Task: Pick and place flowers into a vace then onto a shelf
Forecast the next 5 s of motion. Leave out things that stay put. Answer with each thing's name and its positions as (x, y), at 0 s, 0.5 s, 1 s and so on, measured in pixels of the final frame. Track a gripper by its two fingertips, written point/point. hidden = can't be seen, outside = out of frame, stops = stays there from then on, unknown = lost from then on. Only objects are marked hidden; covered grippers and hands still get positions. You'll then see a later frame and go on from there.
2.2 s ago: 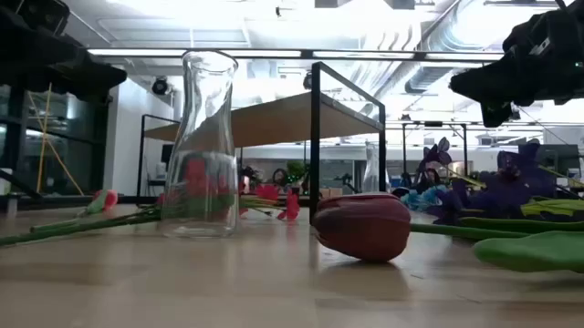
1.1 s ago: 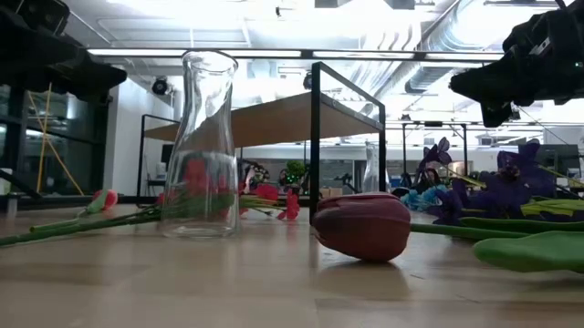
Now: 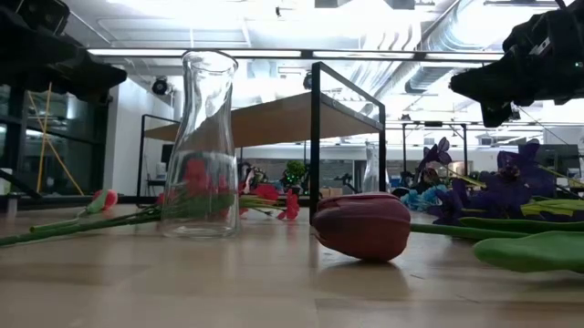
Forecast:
robot's left gripper: (129, 63)/(81, 34) (128, 57)/(83, 10) outside outside outside outside outside outside outside outside outside
robot's right gripper: (452, 82)/(450, 86) (451, 73)/(449, 77) outside outside outside outside (505, 84)/(505, 84) (484, 117)/(486, 118) (468, 122)/(489, 130) (450, 147)/(474, 152) (449, 167)/(474, 169)

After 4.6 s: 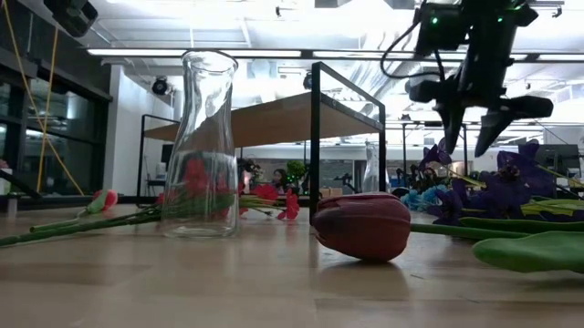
robot's right gripper: (450, 153)/(474, 158) (447, 167)/(472, 169) (442, 201)/(468, 209) (431, 196)/(454, 206) (423, 189)/(444, 199) (418, 187)/(440, 197) (424, 178)/(446, 186) (440, 152)/(463, 155) (438, 189)/(463, 188) (436, 194)/(461, 194) (443, 188)/(468, 187)

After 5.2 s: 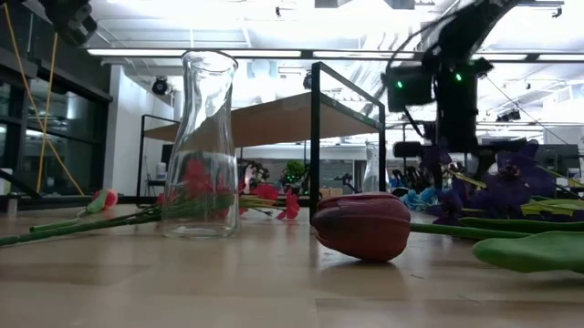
robot's right gripper: (442, 199)/(467, 200) (427, 198)/(450, 203) (417, 192)/(440, 198) (412, 206)/(435, 212) (461, 216)/(487, 215) (463, 217)/(488, 215) (462, 217)/(487, 215) (462, 217)/(486, 215) (462, 218)/(486, 216) (466, 217)/(479, 216) (483, 220)/(485, 220)

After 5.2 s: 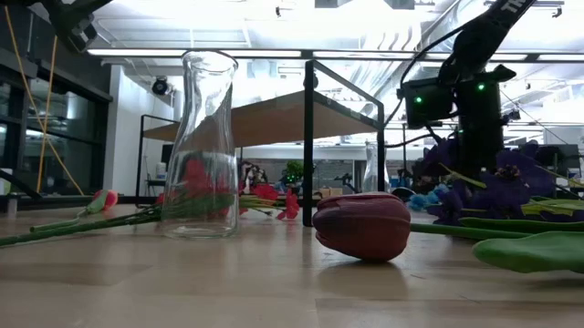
blue flower bunch: (446, 198) (432, 147) (417, 96) (405, 46) (401, 16) (387, 39) (374, 59) (364, 68) (364, 70) stops
robot's right gripper: (494, 218)/(497, 218) (495, 179)/(496, 179) (461, 135)/(462, 135) (409, 51)/(410, 51) (394, 34)/(395, 35) (378, 69)/(379, 69) (375, 82)/(376, 83) (368, 94)/(369, 94) (371, 93)/(372, 94) (369, 95)/(374, 97) (366, 99)/(371, 100)

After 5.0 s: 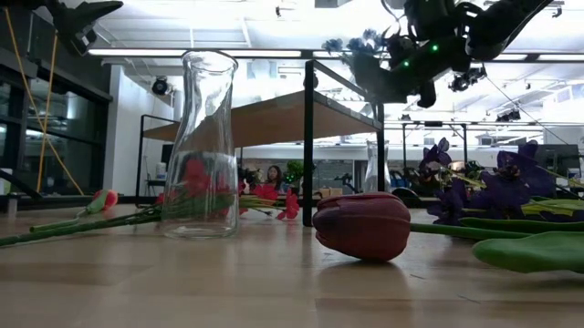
blue flower bunch: (361, 73) (361, 80) (360, 107) (360, 108) stops
robot's right gripper: (366, 99)/(371, 100) (367, 110)/(372, 111) (360, 110)/(372, 114) (360, 112)/(372, 116) (378, 102)/(390, 107) (402, 84)/(407, 99) (449, 51)/(448, 78) (505, 12)/(500, 47) outside/(524, 29) (582, 31)/(567, 68) outside

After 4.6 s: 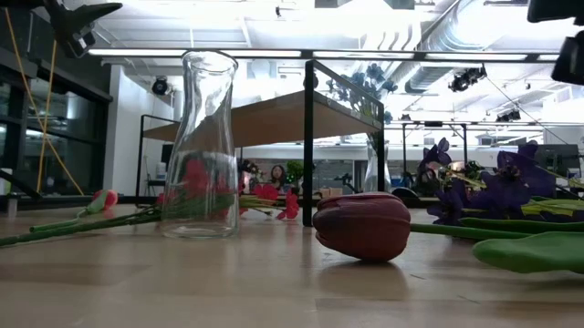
purple iris bunch: (509, 191) (509, 191) (509, 191) (509, 191) (509, 191) (509, 191) (509, 191) (508, 191) (506, 190) (499, 128) (491, 65)
robot's left gripper: outside outside (125, 1)/outside (124, 6)/outside stops
robot's right gripper: outside/(581, 72) outside outside outside outside outside outside outside outside outside outside

